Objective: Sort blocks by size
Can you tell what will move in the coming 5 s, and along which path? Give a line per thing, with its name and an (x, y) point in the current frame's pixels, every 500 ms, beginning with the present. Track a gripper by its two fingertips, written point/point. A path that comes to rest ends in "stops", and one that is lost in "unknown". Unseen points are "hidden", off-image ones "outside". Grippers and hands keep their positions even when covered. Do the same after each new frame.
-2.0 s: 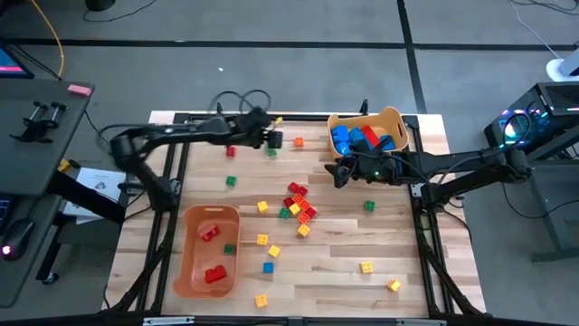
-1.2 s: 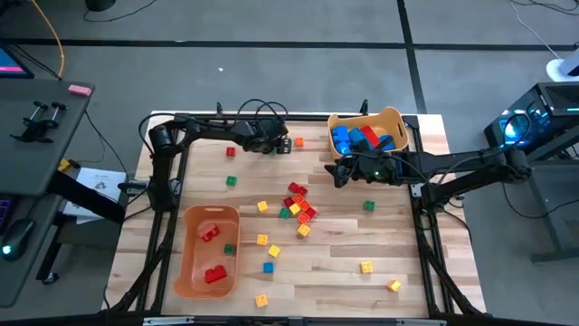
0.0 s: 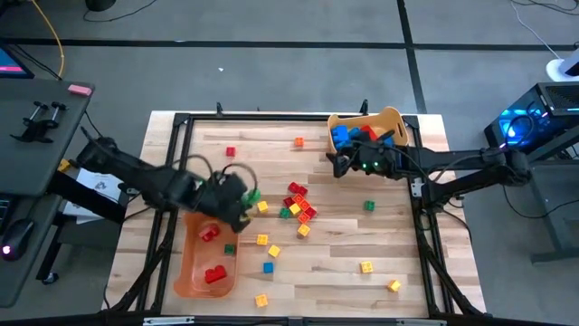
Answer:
large green block: (252, 197) (252, 193) (252, 194) (252, 195) (291, 167) (329, 146) (348, 145) (350, 138) stops
robot's left gripper: (247, 197)/(250, 202) (246, 194)/(249, 199) (246, 196)/(249, 201) (246, 197)/(249, 201) (283, 168)/(285, 172) (336, 140)/(339, 143) (338, 128)/(347, 139) (287, 167)/(293, 186) (204, 210)/(214, 226) (197, 225)/(210, 240) (204, 224)/(215, 239)
robot's right gripper: (326, 154)/(337, 149) (326, 154)/(336, 149) (326, 154)/(335, 149) (325, 155)/(335, 150) (325, 145)/(333, 141) (343, 126)/(347, 123) (342, 126)/(347, 122) (341, 132)/(348, 127) (341, 140)/(349, 135) stops

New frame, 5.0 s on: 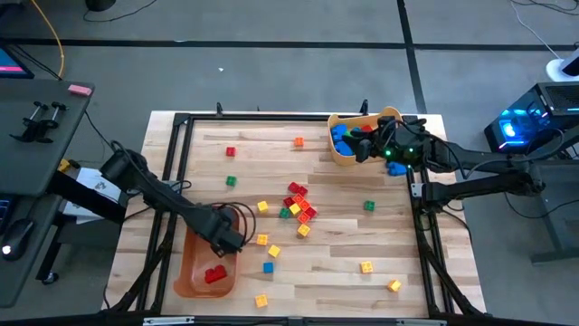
large red block: hidden hidden hidden hidden (299, 159) (339, 146) hidden (349, 148) stops
robot's left gripper: (204, 224)/(215, 239) (201, 227)/(212, 242) (206, 234)/(209, 237) (215, 226)/(215, 226) (299, 169)/(299, 169) (351, 142)/(352, 143) (333, 127)/(340, 135) (296, 195)/(296, 210) (208, 242)/(210, 256) (212, 262)/(212, 277) (212, 258)/(214, 272)
robot's right gripper: (342, 137)/(350, 133) (342, 137)/(350, 133) (342, 137)/(350, 133) (342, 137)/(350, 133) (342, 135)/(350, 132) (343, 126)/(349, 122) (343, 124)/(348, 121) (342, 126)/(348, 121) (341, 131)/(348, 126) stops

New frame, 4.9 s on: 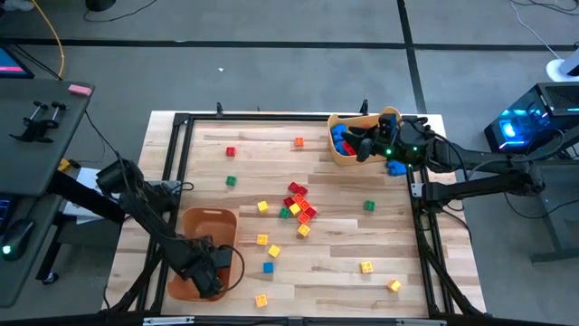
large red block: hidden hidden (216, 211) (305, 174) (347, 136) (346, 130) stops
salmon plastic bin: (204, 254) (205, 241) stops
robot's left gripper: (214, 262)/(216, 276) (213, 254)/(215, 261) (223, 203)/(225, 211) (309, 167)/(311, 175) (351, 132)/(354, 139) (346, 117)/(354, 131) (312, 153)/(316, 168) (266, 144)/(273, 154) (262, 140)/(268, 152) (263, 144)/(269, 154) (242, 134)/(237, 147)
robot's right gripper: (341, 134)/(348, 129) (341, 135)/(349, 130) (341, 134)/(348, 130) (353, 109)/(353, 106) (353, 109)/(353, 105) (352, 110)/(353, 106) (344, 172)/(346, 164) (375, 206)/(380, 193) (368, 211)/(370, 198) (367, 215)/(368, 201) (332, 204)/(334, 196)

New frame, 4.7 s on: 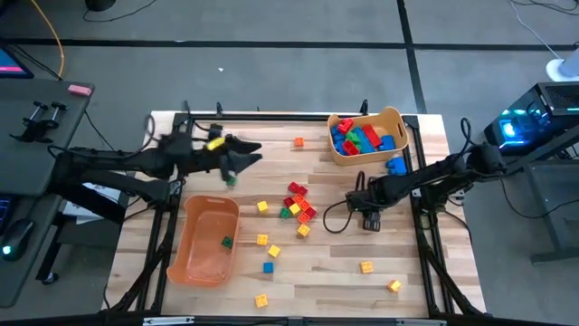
salmon plastic bin: (205, 241) (205, 241) (205, 241) (205, 241) (205, 241) (205, 241) (205, 241) (208, 241) (219, 238) (228, 231) (229, 226)
small green block: (227, 242) (227, 242) (227, 242) (224, 248) (221, 255) (221, 255) (221, 255) (222, 255) (232, 253) (240, 247) (242, 242)
small green block: hidden hidden (223, 216) (221, 229) (205, 218) (205, 218) hidden hidden hidden hidden (227, 206)
robot's left gripper: (261, 145)/(262, 155) (239, 131)/(236, 144) (239, 131)/(236, 143) (239, 131)/(235, 143) (238, 129)/(234, 141) (251, 153)/(252, 163) (215, 238)/(215, 238) (231, 230)/(231, 230) (255, 221)/(255, 221) (257, 198)/(257, 198) (252, 173)/(252, 173)
robot's right gripper: (367, 213)/(368, 205) (295, 193)/(298, 185) (233, 212)/(234, 204) (226, 227)/(228, 210) (278, 207)/(277, 191) (340, 199)/(342, 195) (342, 193)/(343, 192) (342, 189)/(342, 189) (338, 190)/(338, 190) (326, 205)/(328, 200) (310, 219)/(314, 205)

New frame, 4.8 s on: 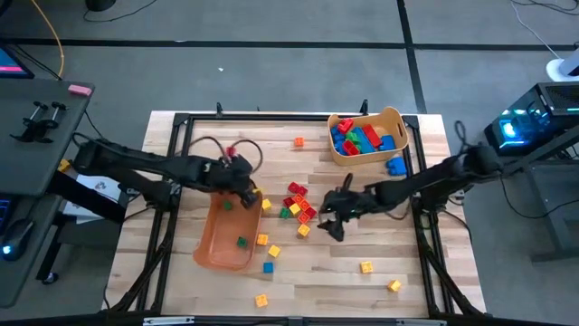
small red block: (310, 212) hidden hidden hidden hidden (245, 208) (233, 218) stops
small orange block: (304, 205) (304, 205) (304, 205) (304, 205) (303, 204) (302, 203) (302, 203) (302, 203) (302, 203) (300, 202) (286, 177)
robot's left gripper: (253, 182)/(253, 182) (248, 166)/(248, 166) (245, 163)/(245, 163) (246, 161)/(246, 161) (250, 138)/(250, 138) stops
robot's right gripper: (317, 226)/(320, 213) (308, 224)/(313, 210) (311, 213)/(317, 201) (315, 217)/(315, 204) (281, 202)/(281, 196) (243, 212)/(244, 199) (287, 202)/(287, 185) (310, 212)/(314, 197) (300, 212)/(304, 197) (304, 204)/(306, 197) (282, 183)/(285, 176)

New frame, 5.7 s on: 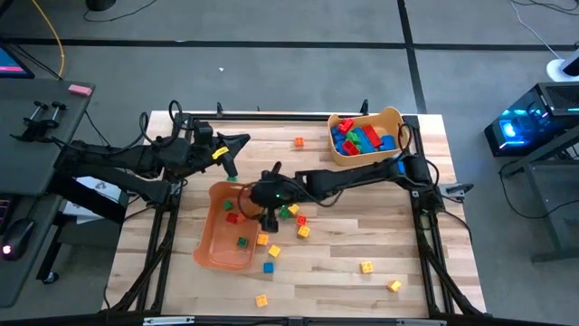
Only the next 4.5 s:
small red block: hidden (302, 189) hidden hidden hidden (286, 186) (261, 194) (250, 204) (249, 208) (249, 208)
robot's left gripper: (249, 135)/(249, 135) (249, 137)/(249, 137) (249, 137)/(249, 137) (249, 137)/(249, 137) (249, 138)/(249, 138) (249, 138)/(249, 138) (249, 137)/(249, 137) (249, 137)/(249, 137) (237, 125)/(242, 127) (223, 143)/(237, 146)
robot's right gripper: (249, 217)/(250, 197) (313, 203)/(313, 185) (309, 198)/(302, 182) (307, 197)/(298, 183) (308, 199)/(303, 191) (297, 193)/(295, 185) (252, 200)/(253, 192) (252, 202)/(254, 188) (291, 159)/(295, 145) (308, 172)/(314, 159)

